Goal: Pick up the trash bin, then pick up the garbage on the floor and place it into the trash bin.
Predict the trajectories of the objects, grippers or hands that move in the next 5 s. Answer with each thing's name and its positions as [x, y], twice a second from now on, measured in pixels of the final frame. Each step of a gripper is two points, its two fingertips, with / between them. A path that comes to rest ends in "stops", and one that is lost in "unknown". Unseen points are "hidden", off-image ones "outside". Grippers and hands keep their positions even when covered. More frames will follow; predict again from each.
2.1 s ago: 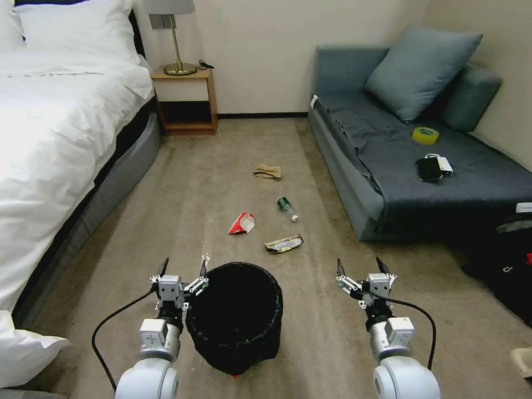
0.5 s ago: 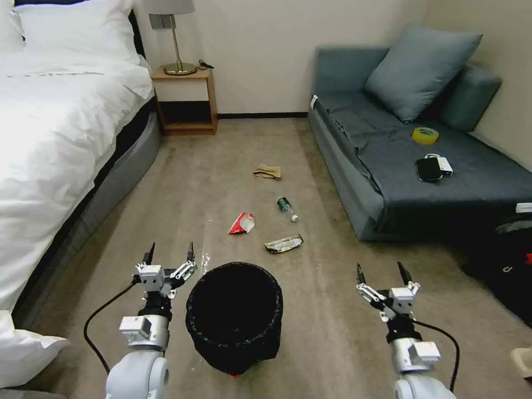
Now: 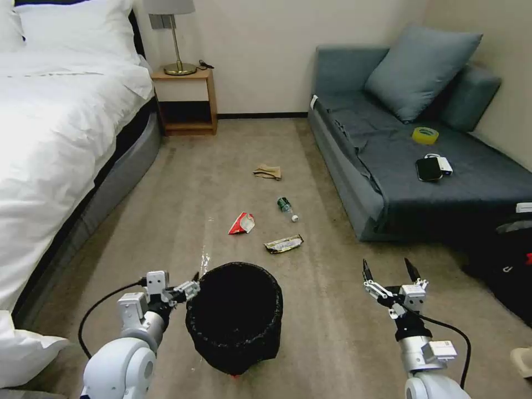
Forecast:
black lined trash bin: [234, 318] [234, 318] [236, 318] [240, 318] [245, 319] [237, 306] [228, 293] [224, 284] [223, 281] [217, 277] [207, 272]
yellow and silver snack wrapper: [284, 244] [284, 244] [284, 244] [284, 244] [284, 244] [284, 244] [284, 244] [284, 245] [285, 253] [287, 273] [288, 295]
red and white snack bag: [242, 224] [242, 224] [242, 224] [242, 224] [242, 224] [242, 224] [242, 224] [242, 224] [242, 230] [241, 239] hidden
clear plastic bottle with green label: [287, 209] [287, 209] [287, 209] [287, 209] [287, 209] [287, 209] [287, 209] [287, 209] [288, 215] [290, 230] [291, 247]
robot's left gripper: [162, 278]/[198, 275] [183, 301]/[215, 296] [194, 304]/[216, 301] [205, 303]/[210, 302] [208, 303]/[210, 302] [206, 292]/[208, 292] [188, 275]/[189, 275] [185, 269]/[187, 268] [183, 267]/[185, 267] [179, 264]/[181, 264] [167, 260]/[168, 259]
robot's right gripper: [405, 262]/[365, 263] [401, 263]/[362, 264] [398, 263]/[359, 264] [400, 264]/[362, 264] [401, 264]/[362, 263] [400, 264]/[361, 263] [396, 263]/[356, 264] stops

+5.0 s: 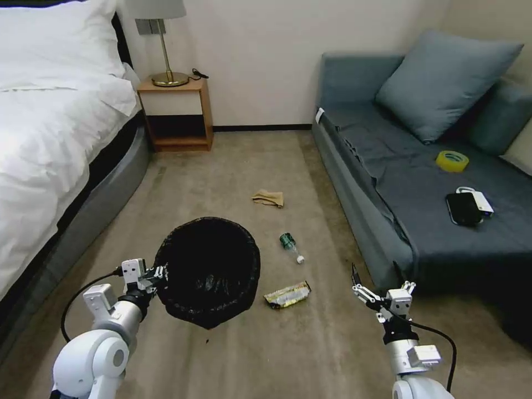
black lined trash bin: [207, 272] [204, 269] [199, 266] [196, 266] [189, 268] [185, 269] [183, 271] stops
yellow and silver snack wrapper: [288, 295] [290, 318] [291, 340] [291, 338] [291, 338] [291, 338] [291, 338] [291, 338] [288, 336] [285, 334] [283, 333]
clear plastic bottle with green label: [291, 247] [293, 263] [294, 279] stops
robot's left gripper: [167, 260]/[168, 259] [164, 259]/[165, 259] [159, 257]/[161, 257] [156, 257]/[157, 257] [150, 257]/[152, 257] [149, 260]/[150, 259] [144, 262]/[146, 262] stops
robot's right gripper: [394, 264]/[354, 267] [387, 265]/[349, 268] [362, 267]/[327, 272] [320, 305]/[294, 293] [329, 326]/[303, 310] [313, 346]/[288, 329] [314, 346]/[288, 331] [309, 344]/[285, 328] [308, 342]/[285, 328] [303, 338]/[291, 331] [297, 337]/[297, 336]

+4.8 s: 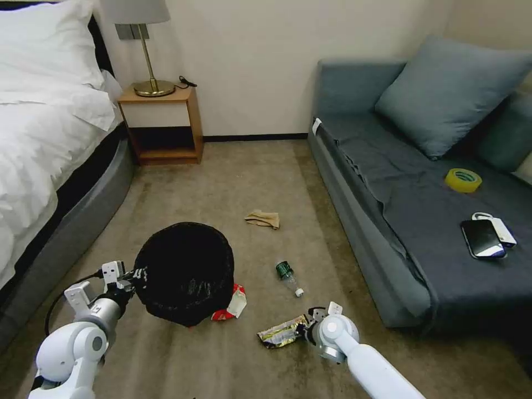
black lined trash bin: [184, 273] [185, 274] [188, 274] [204, 273] [213, 273] [223, 273] [229, 274] [221, 274] [203, 272] [177, 269] [160, 269]
yellow and silver snack wrapper: [283, 332] [283, 334] [295, 309] [293, 247] [275, 240] [256, 233] [237, 233] [215, 264] [191, 281] [167, 280] [149, 280]
robot's left gripper: [147, 264]/[148, 264] [148, 265]/[149, 264] [151, 265]/[153, 265] [169, 263]/[170, 262] [176, 255]/[177, 255] [187, 252]/[188, 251] [197, 259]/[198, 259] [195, 261]/[196, 260] [166, 261]/[168, 261] [133, 260]/[135, 259] [116, 261]/[118, 260]
robot's right gripper: [300, 337]/[296, 334] [297, 334]/[297, 334] [307, 306]/[307, 306] [304, 243]/[304, 243] [300, 179]/[300, 179] [272, 183]/[272, 183] [252, 232]/[252, 232] [252, 254]/[241, 260] [274, 228]/[246, 238] [281, 250]/[252, 259] [249, 280]/[221, 289]

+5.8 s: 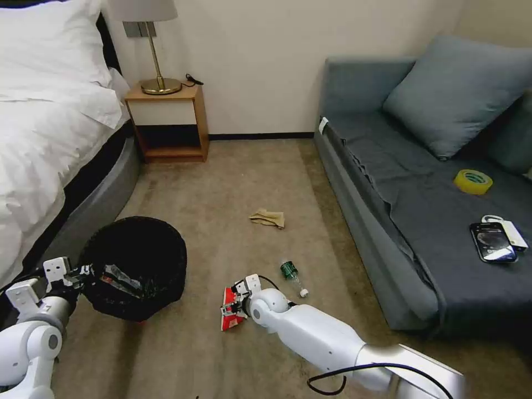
black lined trash bin: [133, 268] [129, 268] [130, 267] [142, 268] [165, 272] [188, 275] [202, 273] [209, 275] [207, 275] [202, 274] [199, 273]
yellow and silver snack wrapper: [121, 281] [118, 281] [121, 280] [133, 281] [156, 284] [179, 288] [195, 286] [202, 287] [200, 288] [193, 288] [188, 286]
red and white snack bag: [234, 308] [234, 308] [234, 309] [242, 292] [259, 244] [276, 197] [231, 214] [202, 243] [200, 263] [205, 281] [205, 286]
robot's left gripper: [91, 260]/[93, 260] [86, 261]/[88, 260] [89, 260]/[91, 260] [94, 260]/[96, 259] [123, 259]/[125, 259] [153, 265]/[155, 265] [170, 265]/[171, 264] [173, 267]/[174, 266] [172, 268]/[173, 268] [166, 267]/[167, 266] [161, 266]/[163, 266]
robot's right gripper: [247, 300]/[222, 309] [245, 297]/[221, 307] [246, 298]/[232, 304] [244, 293]/[242, 293] [272, 234]/[272, 234] [279, 185]/[279, 185] [223, 206]/[223, 207] [207, 232]/[207, 232] [219, 238]/[202, 249] [280, 216]/[247, 235] [334, 218]/[297, 231]

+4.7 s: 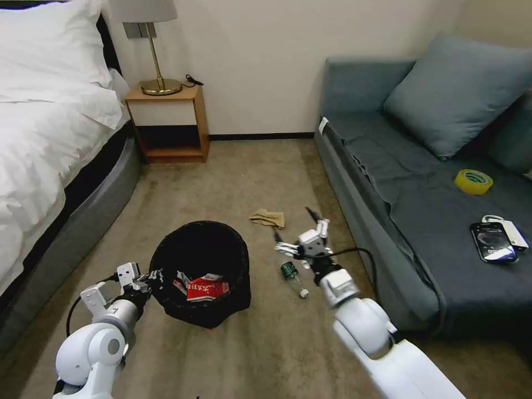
black lined trash bin: [200, 273] [198, 272] [193, 268] [192, 267] [191, 267] [190, 267] [189, 266] [188, 266] [185, 265] [179, 263] [174, 260]
yellow and silver snack wrapper: [190, 288] [187, 285] [183, 282] [182, 281] [181, 280] [180, 279] [180, 279] [178, 278] [175, 277] [168, 275] [162, 273]
red and white snack bag: [207, 288] [205, 286] [200, 283] [199, 282] [198, 281] [198, 281] [198, 281] [196, 280] [193, 279] [187, 277] [180, 274]
clear plastic bottle with green label: [293, 278] [293, 278] [293, 278] [293, 278] [294, 279] [295, 284] [295, 291] [295, 300] [296, 305] stops
robot's left gripper: [162, 267]/[163, 266] [159, 266]/[160, 265] [155, 263]/[156, 262] [154, 262]/[155, 261] [151, 261]/[153, 260] [151, 260]/[153, 260] [150, 260]/[152, 259] [149, 260]/[151, 260] [146, 258]/[147, 257] [136, 252]/[138, 251] [134, 253]/[136, 253]
robot's right gripper: [310, 210]/[276, 228] [343, 225]/[304, 235] [346, 238]/[307, 246] [348, 240]/[309, 249] [346, 238]/[307, 247] [344, 240]/[306, 249] [342, 241]/[304, 250] [339, 244]/[302, 253] [329, 248]/[295, 257] [314, 249]/[284, 260] [303, 273]/[279, 280]

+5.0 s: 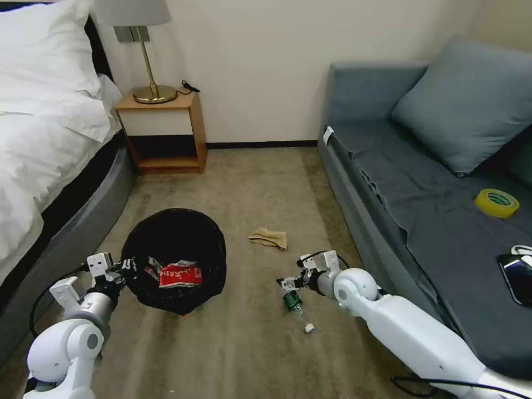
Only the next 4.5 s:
black lined trash bin: [174, 260] [165, 263] [156, 264] [158, 264] [161, 265] [176, 270] [204, 280] [223, 285] [214, 277] [211, 276]
yellow and silver snack wrapper: [162, 273] [155, 275] [147, 277] [149, 276] [152, 278] [166, 283] [193, 291] [212, 296] [204, 291] [201, 288]
red and white snack bag: [180, 274] [174, 277] [165, 278] [167, 278] [170, 279] [183, 285] [210, 293] [229, 297] [220, 293] [218, 289]
clear plastic bottle with green label: [297, 308] [297, 308] [297, 308] [296, 308] [298, 283] [284, 229] [239, 210] [196, 232] [199, 263] [202, 288]
robot's left gripper: [134, 253]/[136, 253] [125, 257]/[126, 257] [117, 259]/[118, 258] [119, 258]/[120, 258] [119, 259]/[121, 259] [138, 264]/[139, 263] [164, 268]/[166, 267] [190, 272]/[191, 271] [178, 267]/[179, 267] [173, 266]/[175, 265]
robot's right gripper: [303, 273]/[279, 280] [304, 296]/[283, 308] [302, 300]/[281, 314] [298, 302]/[285, 311] [294, 288]/[291, 290] [291, 216]/[287, 217] [237, 201]/[232, 203] [193, 231]/[188, 235] [205, 251]/[193, 261] [219, 242]/[193, 265]

